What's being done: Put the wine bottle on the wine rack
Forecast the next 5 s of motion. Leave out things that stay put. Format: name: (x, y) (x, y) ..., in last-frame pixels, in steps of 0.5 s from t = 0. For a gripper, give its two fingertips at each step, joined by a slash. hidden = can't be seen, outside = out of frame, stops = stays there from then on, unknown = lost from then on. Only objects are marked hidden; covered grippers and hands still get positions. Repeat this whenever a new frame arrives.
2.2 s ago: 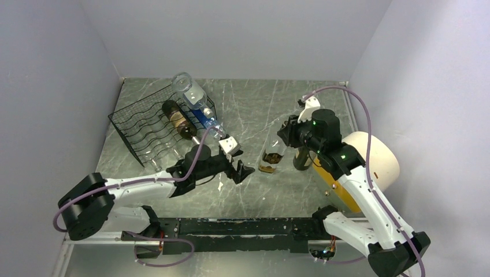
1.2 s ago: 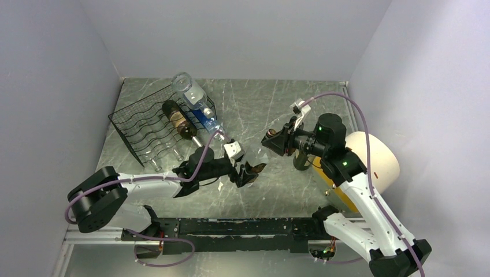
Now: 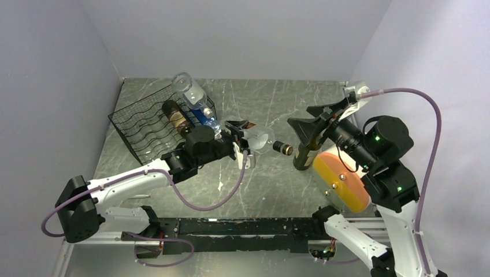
clear square bottle with black and gold label: (253, 137) (254, 132) (257, 134) (257, 138) (256, 140) (261, 138) (253, 139) (230, 143) (197, 125) (179, 111) (175, 109)
robot's left gripper: (248, 122)/(250, 139) (251, 118)/(249, 132) (257, 123)/(253, 135) (256, 128)/(251, 141) (253, 130)/(250, 144) (250, 123)/(252, 145) (232, 118)/(249, 140) (188, 92)/(216, 101) (143, 114)/(169, 111) (127, 124)/(151, 119) (128, 125)/(153, 119)
robot's right gripper: (289, 117)/(306, 107) (268, 136)/(282, 127) (262, 146)/(276, 137) (255, 153)/(270, 143) (256, 153)/(268, 145) (260, 147)/(273, 140) (260, 144)/(274, 139) (233, 151)/(246, 144) (196, 132)/(210, 126) (174, 118)/(189, 112) (173, 118)/(187, 111)

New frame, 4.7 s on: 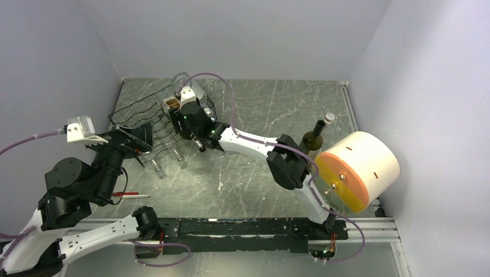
dark green wine bottle: (309, 148) (309, 148) (309, 148) (309, 148) (309, 148) (309, 148) (309, 148) (297, 148) (280, 154) (271, 158) (266, 159)
robot's left gripper: (127, 124)/(152, 119) (132, 124)/(158, 119) (131, 122)/(157, 118) (136, 120)/(162, 119) (165, 121)/(190, 123) (173, 121)/(198, 123) (175, 120)/(201, 123) (193, 123)/(218, 129) (243, 149)/(257, 166) (258, 156)/(267, 176) (263, 155)/(271, 176)
robot's right gripper: (174, 119)/(188, 113) (172, 117)/(186, 111) (167, 107)/(186, 98) (204, 114)/(225, 107) (274, 101)/(298, 104) (307, 110)/(328, 118) (315, 124)/(329, 130) (307, 125)/(314, 127) (284, 128)/(291, 128) (278, 133)/(284, 131) (273, 139)/(278, 135)

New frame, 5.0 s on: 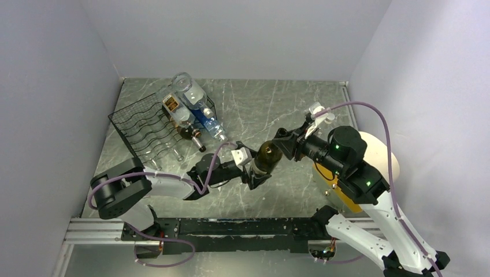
dark green wine bottle: (266, 159) (261, 164) (259, 168) (251, 154) (245, 143) (245, 144) (244, 143) (245, 141) (255, 133) (253, 127) (217, 126)
robot's left gripper: (262, 154)/(271, 175) (265, 163)/(268, 183) (258, 162)/(261, 183) (246, 138)/(246, 156) (249, 129)/(246, 145) (251, 131)/(246, 146) (251, 130)/(244, 146) (251, 128)/(244, 148) (247, 121)/(247, 143) (205, 100)/(230, 114) (180, 94)/(208, 102)
robot's right gripper: (273, 139)/(279, 134) (268, 149)/(271, 142) (273, 152)/(285, 131) (276, 141)/(294, 127) (270, 163)/(285, 153) (267, 167)/(277, 160) (264, 169)/(270, 164) (264, 168)/(269, 165) (272, 161)/(278, 158) (267, 156)/(273, 153) (229, 153)/(234, 150)

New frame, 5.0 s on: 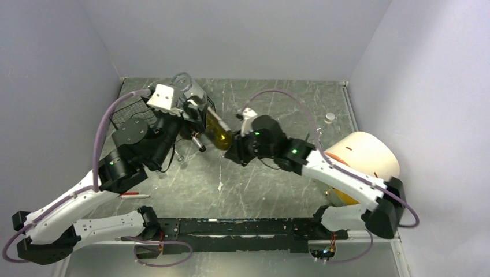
dark green wine bottle: (214, 126) (165, 118) (159, 118) (157, 120) stops
clear round bottle with silver cap: (319, 136) (319, 136) (319, 136) (319, 136) (319, 136) (319, 136) (319, 136) (319, 136) (319, 136) (308, 134) (273, 143)
robot's left gripper: (178, 94)/(207, 102) (147, 103)/(175, 107) (148, 106)/(177, 110) (149, 105)/(178, 109) (150, 104)/(179, 109) (149, 105)/(178, 109) (170, 117)/(195, 123) (182, 116)/(207, 123) (185, 116)/(210, 123) (189, 117)/(214, 124) (205, 119)/(227, 125)
robot's right gripper: (226, 154)/(231, 151) (179, 148)/(185, 145) (169, 146)/(175, 143) (168, 147)/(175, 144) (160, 138)/(175, 133) (178, 130)/(196, 123) (260, 118)/(280, 119) (317, 110)/(336, 119) (325, 117)/(336, 122) (310, 115)/(318, 117) (271, 123)/(279, 123)

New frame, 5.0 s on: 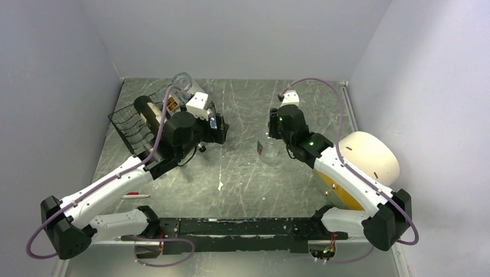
clear round bottle with silver cap: (270, 144) (260, 156) (254, 159) (253, 159) (253, 158) (253, 151) (252, 130) (255, 134) (259, 141) (255, 143) (252, 143)
robot's left gripper: (205, 118)/(227, 125) (210, 121)/(230, 126) (216, 124)/(235, 128) (215, 123)/(234, 127) (209, 120)/(228, 124) stops
robot's right gripper: (270, 124)/(278, 123) (261, 142)/(269, 141) (264, 172)/(264, 172) (248, 156)/(263, 153) (251, 140)/(264, 138) (250, 132)/(258, 131) (248, 111)/(256, 109) (258, 123)/(265, 122) (264, 141)/(272, 141) (262, 162)/(269, 160) (260, 170)/(267, 169)

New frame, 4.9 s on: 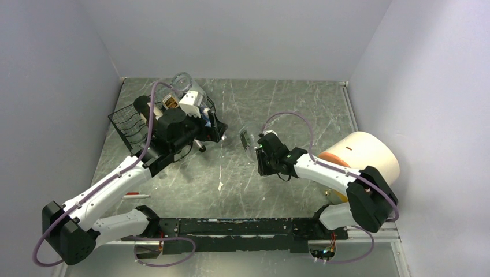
clear round bottle with silver cap: (252, 143) (250, 141) (249, 139) (250, 139) (254, 134) (232, 126) (178, 118) (145, 124) (135, 128) (135, 132) (136, 132)
robot's left gripper: (207, 121)/(226, 125) (207, 122)/(227, 126) (207, 122)/(227, 126) (206, 121)/(226, 125) (201, 120)/(221, 123) (183, 101)/(206, 105) (144, 92)/(170, 98) (119, 98)/(146, 103) (116, 101)/(144, 106) stops
robot's right gripper: (260, 170)/(267, 169) (257, 168)/(265, 166) (253, 164)/(262, 162) (254, 162)/(261, 161) (258, 158)/(264, 156) (243, 154)/(250, 151) (186, 145)/(192, 141) (145, 148)/(152, 145) (141, 152)/(148, 149) (131, 140)/(145, 135) (131, 135)/(145, 129)

